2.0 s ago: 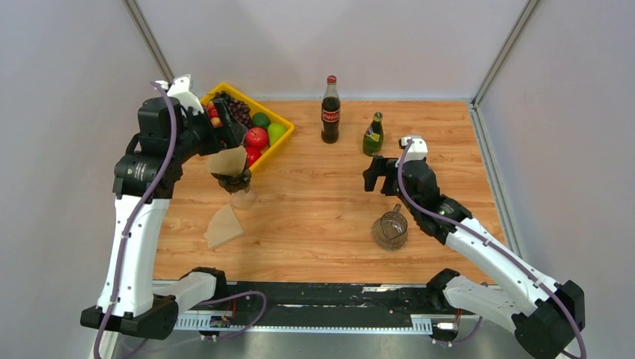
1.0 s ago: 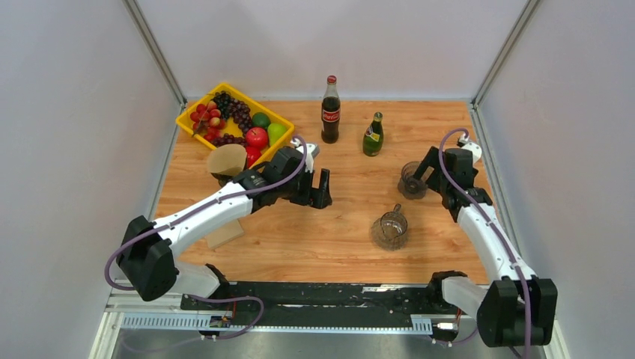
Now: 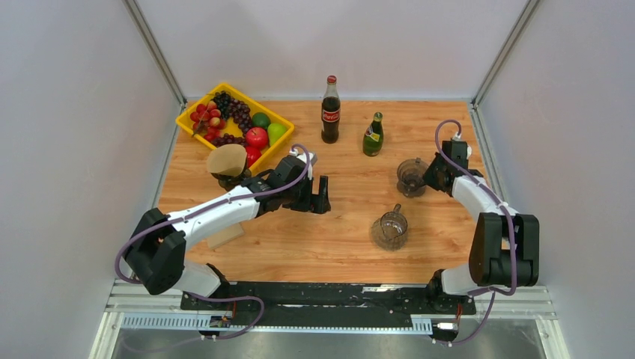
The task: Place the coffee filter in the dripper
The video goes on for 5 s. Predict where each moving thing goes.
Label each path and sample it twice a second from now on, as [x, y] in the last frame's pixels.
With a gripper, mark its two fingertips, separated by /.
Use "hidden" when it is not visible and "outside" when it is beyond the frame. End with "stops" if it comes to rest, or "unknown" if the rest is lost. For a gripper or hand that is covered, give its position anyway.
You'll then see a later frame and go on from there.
smoky glass dripper: [412, 178] [408, 185] [404, 195] [399, 205] [398, 213] stops
robot's left gripper: [305, 205]/[330, 208] [306, 205]/[330, 209] [308, 207]/[332, 210] [307, 209]/[331, 212] [305, 210]/[329, 214] [302, 212]/[327, 215] [301, 211]/[326, 214] [296, 215]/[321, 218] [273, 231]/[299, 230] [232, 242]/[257, 227] [220, 238]/[241, 220]
robot's right gripper: [424, 179]/[426, 180] [423, 170]/[424, 171] [411, 194]/[413, 195] [410, 206]/[411, 207] [408, 215]/[409, 215] [407, 212]/[410, 214] [401, 211]/[412, 215] [402, 196]/[427, 204] [423, 174]/[451, 185] stops

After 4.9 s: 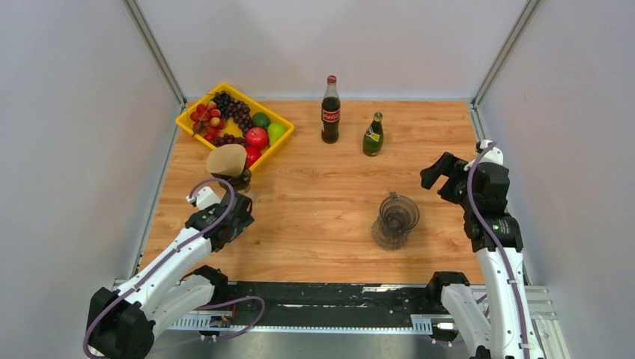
brown paper coffee filter: hidden hidden hidden hidden hidden hidden [272, 224] [295, 219] [330, 201] [335, 198] [335, 196]
robot's left gripper: [221, 238]/[242, 220] [219, 238]/[239, 220] [220, 243]/[239, 227] [221, 242]/[238, 228] [227, 238]/[236, 231] [243, 242]/[246, 239] [268, 238]/[268, 238] [299, 229]/[299, 229] [328, 213]/[328, 213] [327, 210]/[327, 210] [325, 207]/[329, 212]
robot's right gripper: [423, 171]/[451, 183] [422, 172]/[449, 182] [420, 172]/[448, 182] [420, 172]/[448, 182] [420, 172]/[448, 182] [419, 172]/[446, 182] [417, 173]/[444, 182] [399, 173]/[421, 177] [339, 186]/[356, 183] [334, 189]/[344, 189] [335, 192]/[336, 192]

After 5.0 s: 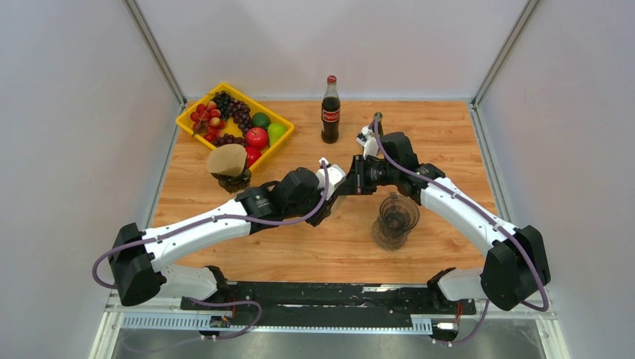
brown paper coffee filter: [335, 196] [344, 175] [349, 159] [345, 160] [349, 160] [353, 160] [351, 165] [346, 183] [340, 201] [336, 215] [338, 221]
robot's left gripper: [323, 206]/[330, 213] [294, 183]/[322, 193] [319, 180]/[338, 183] [337, 173]/[351, 178] [338, 170]/[347, 173] [346, 175]/[351, 177] [344, 173]/[347, 175] [342, 177]/[342, 177] [323, 199]/[323, 199] [325, 219]/[325, 219] [327, 224]/[327, 224]
robot's right gripper: [335, 192]/[336, 192] [351, 171]/[352, 171] [359, 158]/[359, 158] [356, 164]/[357, 164] [362, 168]/[362, 168] [366, 167]/[366, 167] [363, 172]/[363, 172] [360, 176]/[365, 175] [353, 189]/[373, 177] [350, 197]/[368, 178] [349, 198]/[366, 179]

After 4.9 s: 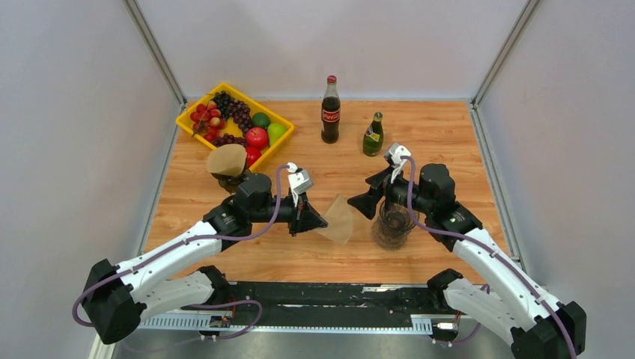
robot's right gripper: [348, 199]/[365, 180] [351, 198]/[369, 179] [350, 206]/[366, 184] [346, 218]/[357, 195] [336, 221]/[348, 198] [350, 201]/[372, 182] [350, 208]/[371, 187] [351, 208]/[372, 186] [346, 214]/[364, 192] [338, 221]/[350, 198] [336, 223]/[346, 204]

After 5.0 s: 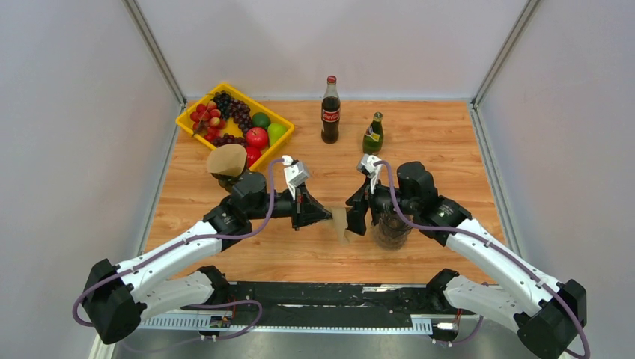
brown paper coffee filter: [339, 223] [340, 218] [341, 215] [342, 208] [345, 191] [347, 179] stops
robot's left gripper: [333, 215]/[333, 215] [332, 213]/[332, 213] [332, 212]/[332, 212] [324, 199]/[335, 216] [310, 184]/[331, 195] [326, 180]/[349, 189] [324, 173]/[350, 178] [318, 170]/[346, 174] [329, 174]/[343, 176] [336, 178]/[336, 178] [332, 178]/[332, 178]
robot's right gripper: [335, 223]/[345, 203] [335, 216]/[344, 200] [338, 214]/[339, 212] [339, 206]/[339, 206] [352, 180]/[352, 180] [348, 181]/[348, 181] [346, 181]/[347, 181] [347, 181]/[347, 181] [347, 181]/[347, 181] [350, 178]/[351, 178] [353, 177]/[353, 177]

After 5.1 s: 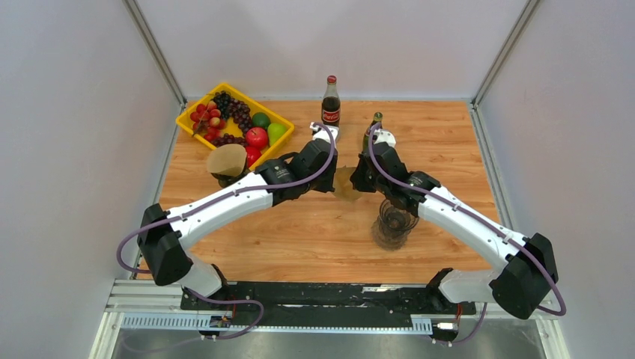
brown paper coffee filter: [346, 183] [346, 183] [348, 186] [353, 186] [376, 185] [397, 207] [399, 211] [397, 210] [398, 210] [402, 211] [406, 212]
robot's left gripper: [331, 179]/[331, 179] [329, 184]/[329, 184] [326, 186]/[332, 188] [316, 181]/[344, 192] [297, 179]/[325, 187] stops
robot's right gripper: [353, 177]/[353, 177] [355, 180]/[356, 180] [356, 183]/[357, 183] [359, 184]/[359, 184] [380, 182]/[380, 181] [405, 208]/[405, 208] [407, 218]/[408, 218] [405, 216]/[409, 215] [401, 209]/[415, 207] [405, 193]/[421, 191] [403, 204]/[410, 204]

